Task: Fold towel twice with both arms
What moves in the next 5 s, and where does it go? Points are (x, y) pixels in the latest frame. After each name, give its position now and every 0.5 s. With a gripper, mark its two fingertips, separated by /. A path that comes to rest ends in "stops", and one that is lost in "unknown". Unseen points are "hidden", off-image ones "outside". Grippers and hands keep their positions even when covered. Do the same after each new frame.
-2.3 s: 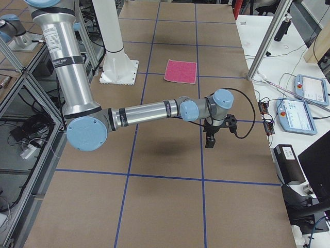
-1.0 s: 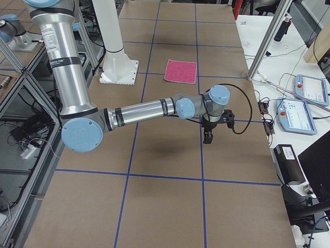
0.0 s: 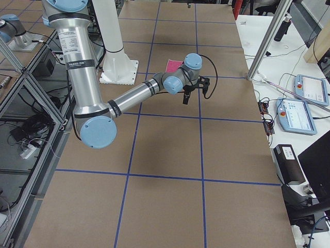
robot's left gripper: (187, 5)/(188, 8) (188, 11)/(190, 14) (187, 17)/(189, 20) (186, 24)/(189, 27) (186, 25)/(189, 28) stops
robot's right gripper: (189, 92)/(187, 105) (177, 78)/(171, 87) (170, 72)/(163, 80) (170, 72)/(164, 79) (169, 74)/(163, 80) (169, 75)/(164, 80) (169, 76)/(164, 81) (168, 77)/(164, 80) stops

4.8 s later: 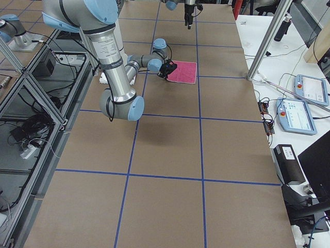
robot's left gripper: (185, 27)/(188, 30) (185, 26)/(188, 30) (185, 29)/(188, 32) (184, 36)/(188, 40) (176, 49)/(181, 52) (167, 56)/(172, 60) (164, 60)/(167, 62) (164, 62)/(165, 63) stops

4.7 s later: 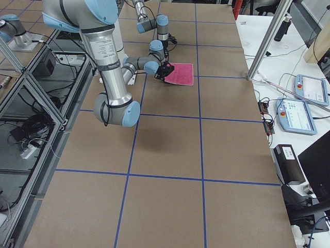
pink and grey towel: (178, 73) (180, 73) (182, 73) (183, 73) (184, 73) stops
robot's left gripper: (163, 63)/(163, 63) (167, 60)/(167, 60) (178, 59)/(178, 59) (184, 59)/(184, 59) (187, 59)/(187, 59) (188, 60)/(188, 60) (188, 61)/(188, 61) (189, 60)/(189, 60) (189, 58)/(193, 60) (190, 57)/(195, 58) (191, 56)/(196, 58)
robot's right gripper: (163, 80)/(163, 80) (167, 79)/(166, 79) (176, 78)/(176, 78) (182, 77)/(182, 78) (185, 77)/(185, 77) (188, 79)/(188, 79) (189, 79)/(189, 79) (191, 79)/(190, 80) (195, 75)/(187, 82) (190, 74)/(182, 81) (181, 77)/(174, 82)

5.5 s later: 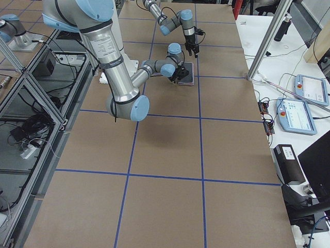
pink and grey towel: (186, 73) (186, 73) (186, 73) (186, 73) (185, 73) (184, 73) (181, 73) (176, 72) (170, 70) stops
robot's left gripper: (191, 56)/(196, 58) (191, 56)/(196, 58) (191, 56)/(196, 58) (190, 56)/(195, 58) (190, 56)/(195, 58) (190, 56)/(195, 58) (188, 54)/(193, 56) (186, 51)/(191, 53) (185, 51)/(190, 52) (183, 50)/(188, 52) (172, 49)/(178, 50)
robot's right gripper: (180, 80)/(175, 83) (180, 80)/(175, 83) (180, 81)/(176, 83) (179, 82)/(178, 82) (178, 82)/(178, 82) (176, 79)/(176, 79) (166, 74)/(166, 74) (159, 69)/(159, 69) (156, 65)/(156, 65) (158, 64)/(156, 65) (176, 64)/(166, 69)

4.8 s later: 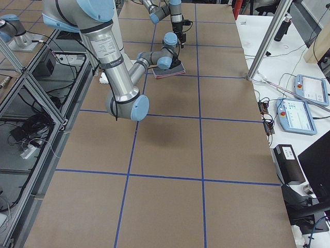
robot's left gripper: (177, 48)/(183, 49) (162, 55)/(167, 56) (153, 61)/(157, 62) (151, 64)/(155, 66) (151, 67)/(155, 68) (151, 68)/(154, 69) (150, 69)/(152, 70) (151, 69)/(151, 69) (154, 67)/(154, 67) (162, 62)/(162, 62) (164, 58)/(164, 58)
robot's right gripper: (169, 64)/(162, 67) (186, 67)/(175, 73) (191, 71)/(182, 77) stops

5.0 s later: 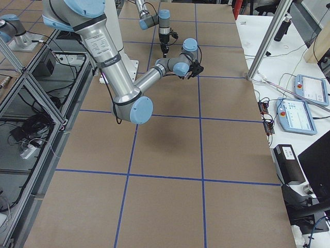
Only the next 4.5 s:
pink and grey towel: (172, 68) (174, 69) (176, 70) (179, 70) (182, 71) (183, 71) stops
robot's left gripper: (164, 58)/(164, 58) (166, 57)/(166, 57) (175, 58)/(175, 58) (182, 63)/(182, 63) (187, 65)/(187, 65) (190, 64)/(190, 64) (193, 66)/(193, 66) (197, 68)/(197, 68) (197, 68)/(202, 70) (196, 61)/(203, 62)
robot's right gripper: (193, 71)/(183, 78) (194, 71)/(184, 78) (200, 76)/(190, 83) (202, 82)/(192, 90) (202, 84)/(193, 92) (202, 85)/(193, 92) (202, 85)/(192, 92) (202, 85)/(192, 93) (201, 85)/(191, 93) (200, 80)/(191, 88)

